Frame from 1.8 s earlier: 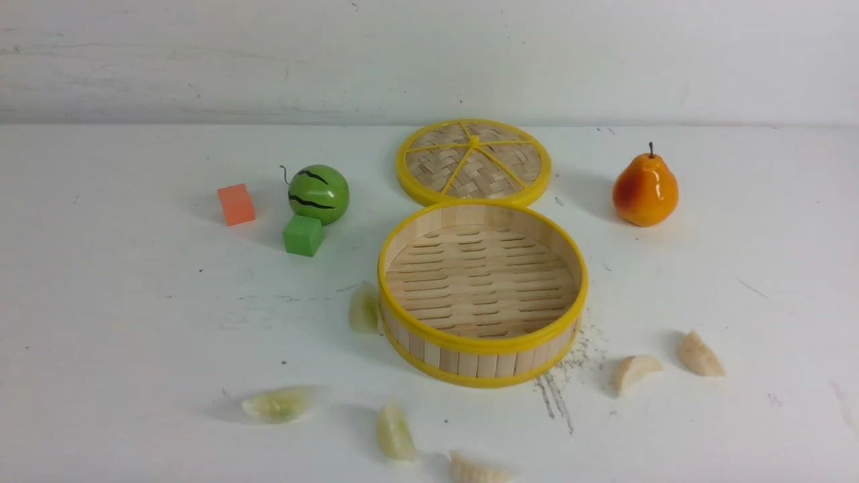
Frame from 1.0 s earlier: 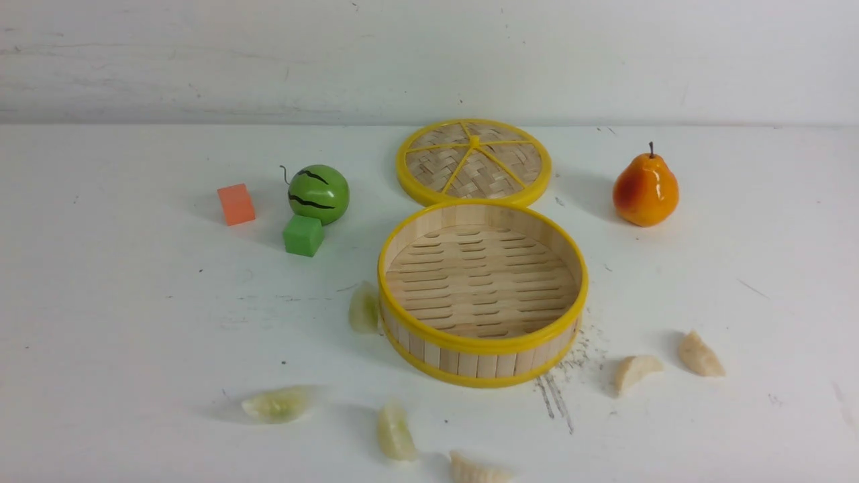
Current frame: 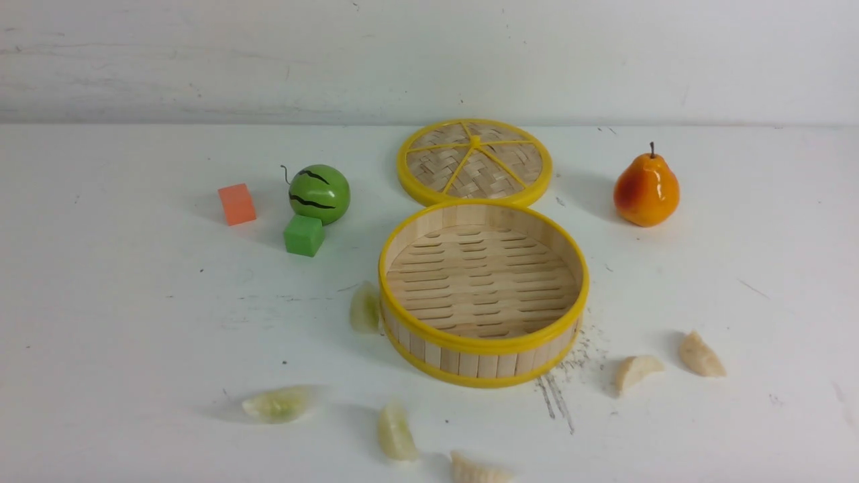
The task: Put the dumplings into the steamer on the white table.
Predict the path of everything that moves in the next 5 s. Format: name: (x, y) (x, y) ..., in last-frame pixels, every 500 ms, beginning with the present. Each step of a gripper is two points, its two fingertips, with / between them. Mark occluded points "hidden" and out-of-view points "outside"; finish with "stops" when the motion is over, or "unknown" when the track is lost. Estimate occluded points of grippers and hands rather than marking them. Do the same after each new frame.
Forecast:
robot's left gripper: outside outside (58, 467)/(37, 442) (17, 381)/(17, 371) (116, 369)/(116, 369) (250, 350)/(250, 350) (284, 326)/(339, 330) (314, 306)/(368, 309) (330, 312)/(378, 315) (323, 266)/(346, 269) (493, 210)/(519, 214)
robot's right gripper: outside outside outside outside (793, 383)/(793, 383) (749, 443)/(750, 442) (745, 433)/(748, 431) (737, 411)/(741, 408) stops

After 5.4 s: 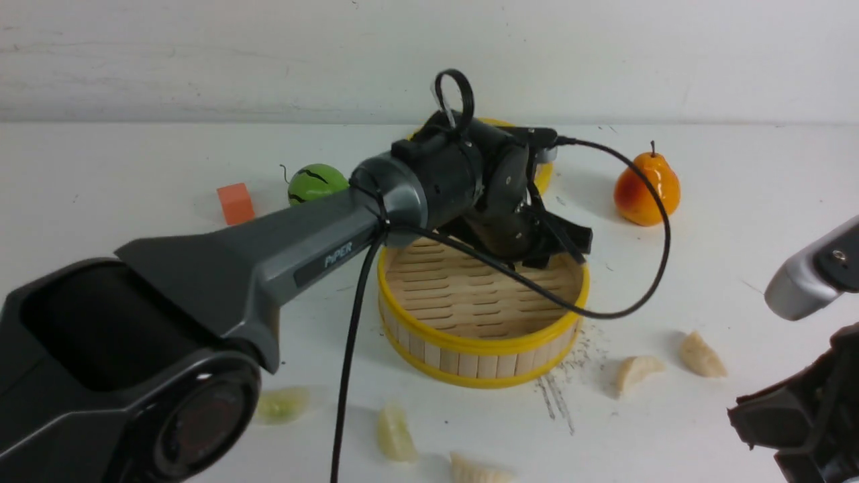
green dumpling: (278, 404) (278, 404) (278, 404) (278, 404) (277, 405) (277, 397) (349, 286) (436, 252) (482, 262) (489, 259) (490, 259)
robot's left gripper: (522, 258)/(547, 261) (491, 222)/(547, 231) (391, 104)/(462, 128) (209, 368)/(274, 412) (252, 359)/(292, 393) (284, 396)/(310, 427) (338, 267)/(368, 278) (474, 243)/(503, 248) (469, 252)/(510, 258) (432, 75)/(495, 83) (303, 258)/(366, 274)
robot's right gripper: (735, 424)/(743, 417) (728, 416)/(738, 409) (726, 416)/(736, 407) (724, 414)/(734, 406) (720, 417)/(732, 408) (719, 418)/(732, 408) stops

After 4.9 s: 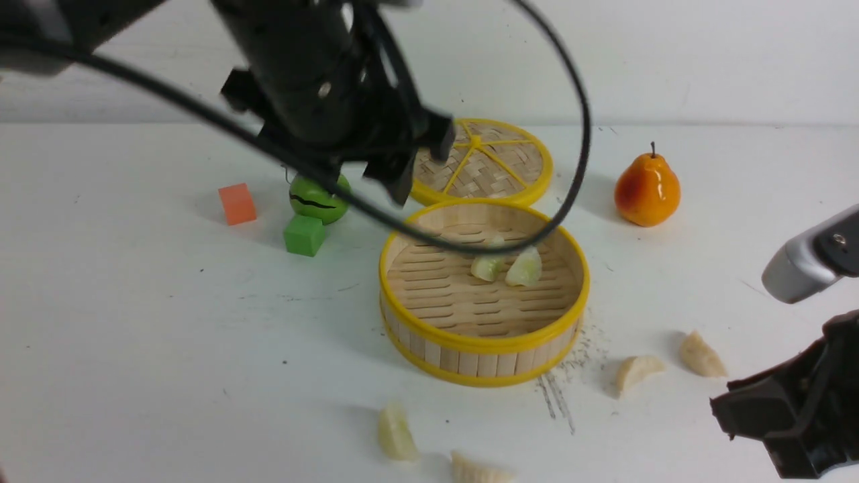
green dumpling: (395, 432) (395, 432) (389, 440) (429, 303) (448, 235) (444, 248) (435, 246) (433, 255) (431, 262) stops
robot's left gripper: (335, 179)/(398, 195) (322, 413)/(381, 414) (364, 438)/(410, 439) (406, 329)/(433, 333) (457, 244)/(480, 250) (441, 243)/(463, 247) (417, 191)/(468, 201) (383, 116)/(441, 128) (177, 391)/(177, 391) outside outside
robot's right gripper: (715, 414)/(732, 402) (713, 414)/(732, 401) (713, 415)/(732, 400) (712, 415)/(733, 400) (712, 416)/(732, 401) (713, 422)/(734, 407) (712, 420)/(733, 404) (714, 433)/(731, 417) (601, 400)/(602, 398) outside/(494, 434) outside/(471, 463)

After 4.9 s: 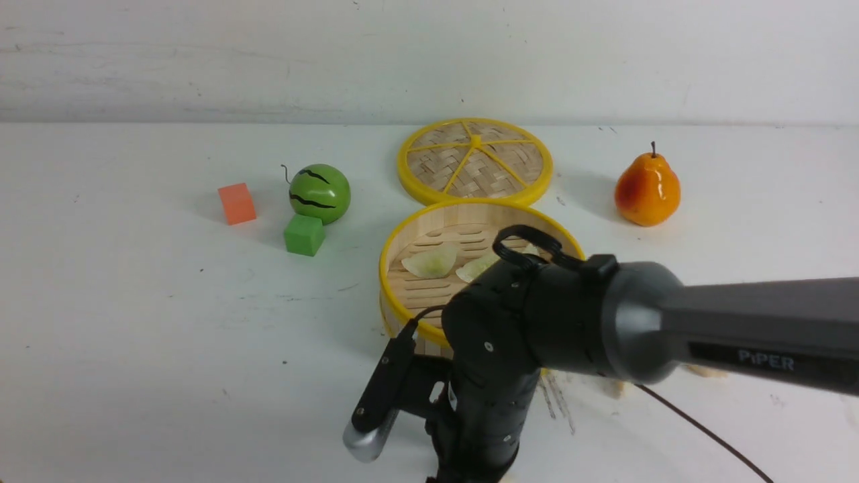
beige dumpling: hidden (447, 347) (454, 330) (462, 309) stops
beige dumpling: (638, 373) (638, 373) (638, 373) (638, 373) (638, 373) (638, 373) (634, 374) (575, 300) (520, 298) (514, 315) (514, 315)
robot's right gripper: outside/(474, 457) (446, 422)/(456, 399) (439, 280)/(458, 271) (434, 305)/(479, 286) (553, 302)/(608, 277) (619, 373)/(677, 379) (603, 361)/(649, 372) (599, 309)/(621, 307) (498, 299)/(518, 296) (501, 279)/(560, 263) (699, 317)/(760, 304)

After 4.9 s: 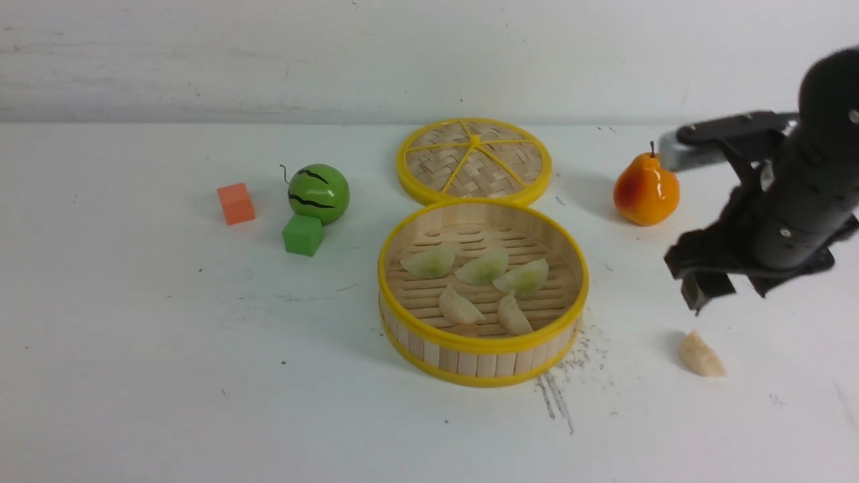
beige dumpling: (701, 356) (701, 356) (665, 300) (544, 272) hidden (429, 298) stops
robot's right gripper: (685, 298)/(747, 283) (663, 359)/(715, 349) (686, 359)/(704, 353) (526, 257)/(544, 249) (422, 278)/(439, 271) (411, 285)/(452, 271) (491, 139)/(503, 134) (608, 145)/(608, 145) (854, 185)/(855, 184) outside outside

